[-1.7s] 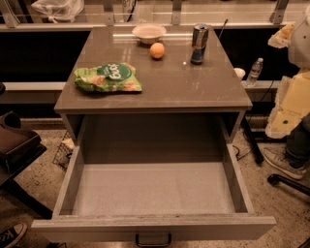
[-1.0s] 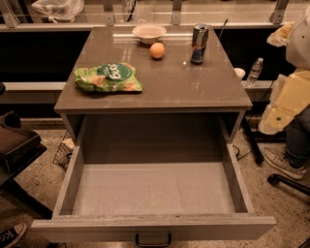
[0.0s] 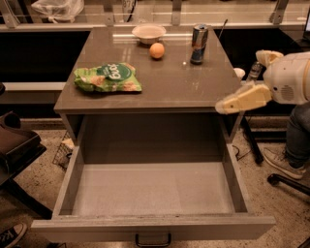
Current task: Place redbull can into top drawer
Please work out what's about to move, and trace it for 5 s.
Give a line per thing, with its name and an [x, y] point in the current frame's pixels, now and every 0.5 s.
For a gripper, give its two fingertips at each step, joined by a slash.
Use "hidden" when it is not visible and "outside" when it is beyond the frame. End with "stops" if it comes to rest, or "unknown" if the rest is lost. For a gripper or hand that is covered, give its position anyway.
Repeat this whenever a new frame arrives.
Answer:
Red Bull can: [199, 44] [199, 44] [199, 44] [199, 44] [199, 44] [199, 44] [199, 44] [199, 44] [196, 44] [192, 44] [188, 45]
robot gripper: [219, 108]/[258, 55] [215, 97]/[258, 47] [203, 88]/[247, 46] [190, 78]/[231, 45] [180, 69]/[218, 38] [182, 58]/[222, 33] [184, 52]/[223, 32] [182, 50]/[220, 32] [180, 48]/[211, 33] [181, 46]/[201, 34] [183, 44]/[190, 35]

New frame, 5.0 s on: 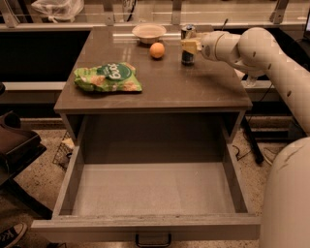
Red Bull can: [188, 45] [193, 37] [197, 30] [207, 24] [234, 34] [250, 61] [237, 104] [227, 134] [211, 138] [187, 145] [161, 152]
robot gripper: [183, 44]/[190, 35] [186, 37]/[195, 28] [190, 31]/[199, 21] [199, 24]/[210, 13] [225, 34]/[238, 19] [241, 60]/[255, 44] [229, 104]/[243, 91] [221, 133]/[234, 123] [204, 139]/[217, 127] [181, 147]/[192, 134] [156, 156]/[165, 141]

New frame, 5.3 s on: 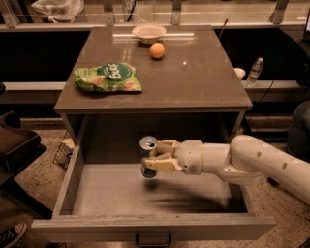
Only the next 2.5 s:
Red Bull can: [149, 157] [135, 165] [131, 167] [130, 168] [129, 169] [128, 170]
robot gripper: [144, 162]/[154, 145] [130, 171]/[139, 153] [126, 173]/[135, 155] [125, 176]/[134, 154] [124, 184]/[135, 149] [124, 189]/[136, 146]

